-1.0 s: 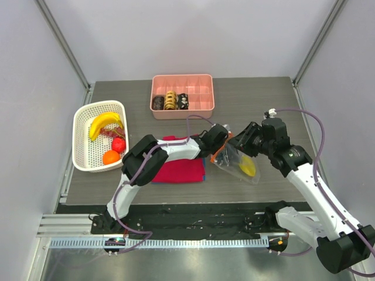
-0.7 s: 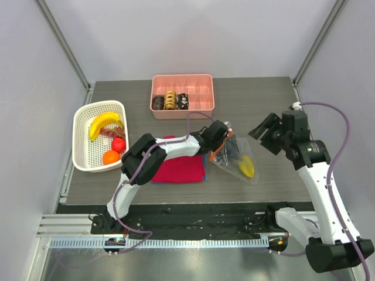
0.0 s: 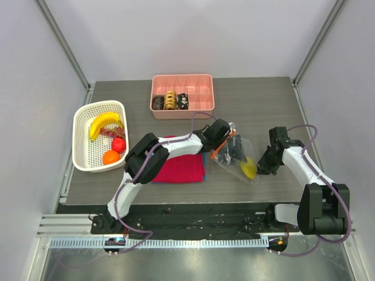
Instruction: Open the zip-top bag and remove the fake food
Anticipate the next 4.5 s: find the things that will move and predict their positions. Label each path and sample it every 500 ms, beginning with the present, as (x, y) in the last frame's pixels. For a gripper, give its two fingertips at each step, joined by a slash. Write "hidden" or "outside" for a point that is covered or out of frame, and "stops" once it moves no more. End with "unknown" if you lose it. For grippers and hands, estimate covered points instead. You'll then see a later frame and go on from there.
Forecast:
clear zip-top bag with orange seal: (236, 158) (234, 156) (234, 156) (229, 145) (223, 135) (226, 130) (229, 130) (232, 134) (236, 132) (242, 135)
yellow fake fruit: (248, 167) (240, 163) (237, 162) (233, 150) (228, 137) (231, 132) (213, 138) (170, 135) (121, 137) hidden
robot's left gripper: (235, 163)/(246, 161) (237, 164)/(248, 161) (236, 165)/(246, 163) (231, 154)/(242, 154) (227, 142)/(236, 137) (231, 136)/(239, 128) (214, 147)/(224, 142) (175, 140)/(185, 135) (100, 134)/(111, 126) (86, 148)/(104, 137)
robot's right gripper: (258, 173)/(259, 173) (243, 170)/(243, 170) (242, 170)/(242, 170) (246, 152)/(257, 159) (241, 143)/(249, 157) (236, 140)/(235, 152) (240, 137)/(240, 137) (250, 136)/(250, 136) (258, 130)/(258, 130) (258, 123)/(274, 130)

